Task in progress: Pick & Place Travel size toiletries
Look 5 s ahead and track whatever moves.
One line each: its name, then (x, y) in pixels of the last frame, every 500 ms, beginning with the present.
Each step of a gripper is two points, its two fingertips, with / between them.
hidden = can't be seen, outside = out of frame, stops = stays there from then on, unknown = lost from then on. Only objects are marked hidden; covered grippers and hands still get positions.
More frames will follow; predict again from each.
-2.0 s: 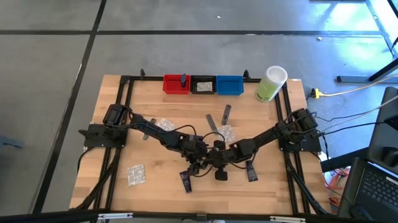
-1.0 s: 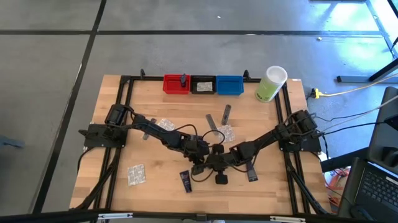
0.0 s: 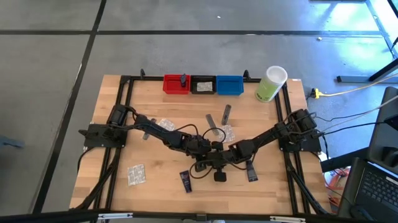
robot's right gripper: (208, 165)/(208, 165) (208, 165)/(208, 165) (214, 165)/(214, 165) (221, 166)/(221, 165) (224, 160)/(224, 159) (224, 164)/(225, 157) (221, 162)/(221, 152) (221, 162)/(220, 150) (220, 158)/(220, 151) (221, 156)/(221, 156) (223, 156)/(223, 156)

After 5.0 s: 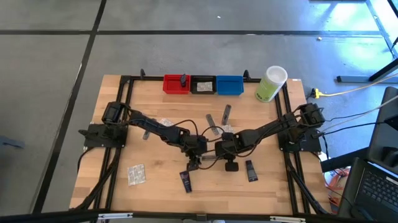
robot's left gripper: (201, 156)/(201, 164) (196, 148)/(197, 155) (198, 148)/(199, 156) (199, 151)/(199, 159) (201, 152)/(201, 160) stops
robot's right gripper: (223, 156)/(223, 156) (225, 153)/(225, 153) (223, 153)/(223, 152) (224, 154)/(225, 146) (228, 154)/(229, 148) (226, 154)/(227, 148) (224, 156)/(225, 152) (225, 158)/(226, 153) stops

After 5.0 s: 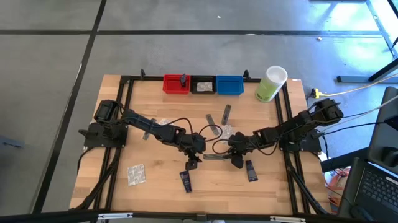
flat grey stick-shaped case: (215, 157) (215, 157) (216, 158) (218, 154) (220, 139) (221, 123) (224, 103) (230, 89) (232, 86) stops
robot's right gripper: (227, 157)/(228, 152) (226, 156)/(227, 152) (227, 154)/(227, 153) (229, 150)/(229, 150) (230, 137)/(230, 137) (230, 123)/(230, 123) (234, 103)/(234, 103) (241, 89)/(241, 89) (241, 85)/(241, 85) stops

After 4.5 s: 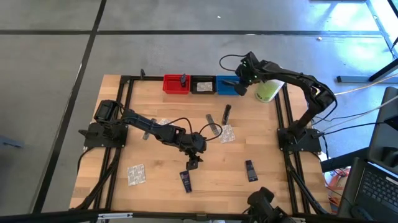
robot's left gripper: (203, 153)/(203, 161) (203, 153)/(203, 161) (203, 153)/(203, 161) (203, 153)/(203, 161) (203, 153)/(203, 161) (204, 152)/(204, 160) (192, 131)/(193, 140) (167, 123)/(166, 133) (154, 111)/(155, 120) (158, 119)/(157, 129) (171, 126)/(171, 135)
robot's right gripper: (240, 83)/(240, 83) (239, 84)/(240, 82) (238, 85)/(242, 79) (237, 81)/(240, 76) (235, 84)/(236, 82) (233, 102)/(233, 101) (234, 121)/(234, 121) (246, 132)/(246, 132) (259, 124)/(259, 123) stops

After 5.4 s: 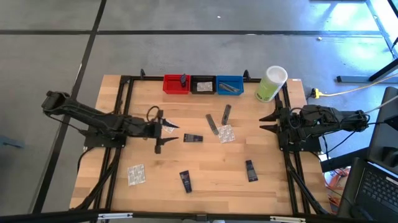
small dark toiletry tube: (193, 138) (193, 138) (193, 138) (193, 138) (193, 138) (193, 139) (193, 139) (192, 140) (195, 144) (200, 149) (203, 151)
robot's left gripper: (180, 128)/(179, 137) (194, 130)/(193, 138) (201, 134)/(199, 142) (198, 132)/(197, 140) (197, 135)/(196, 143) (197, 137)/(196, 143) (196, 138)/(196, 143) (195, 139)/(195, 144) (200, 141)/(199, 146) (205, 149)/(204, 153) (206, 154)/(205, 157)
robot's right gripper: (259, 127)/(259, 121) (259, 127)/(259, 120) (259, 128)/(259, 120) (259, 128)/(259, 119) (259, 127)/(259, 120) (259, 127)/(259, 121) (259, 121)/(259, 116) (259, 119)/(259, 115) (247, 128)/(247, 124) (235, 141)/(235, 137) (227, 153)/(226, 150)

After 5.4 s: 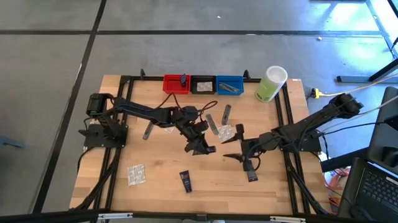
small dark toiletry tube: (204, 151) (205, 148) (205, 145) (205, 144) (205, 144) (205, 144) (205, 144) (205, 144) (205, 144) (205, 142) (206, 141)
robot's left gripper: (210, 151)/(208, 154) (210, 149)/(208, 152) (211, 145)/(209, 147) (211, 144)/(209, 146) (211, 144)/(209, 146) (210, 145)/(209, 146) (210, 145)/(208, 147) (210, 145)/(208, 147) (210, 145)/(208, 147) (211, 143)/(207, 147) (204, 132)/(200, 137)
robot's right gripper: (223, 155)/(221, 144) (215, 153)/(213, 138) (213, 150)/(212, 139) (212, 147)/(212, 139) (212, 148)/(212, 139) (212, 147)/(212, 139) (212, 147)/(212, 139) (212, 147)/(212, 139) (212, 147)/(212, 139) (212, 146)/(212, 139) (213, 144)/(214, 137)

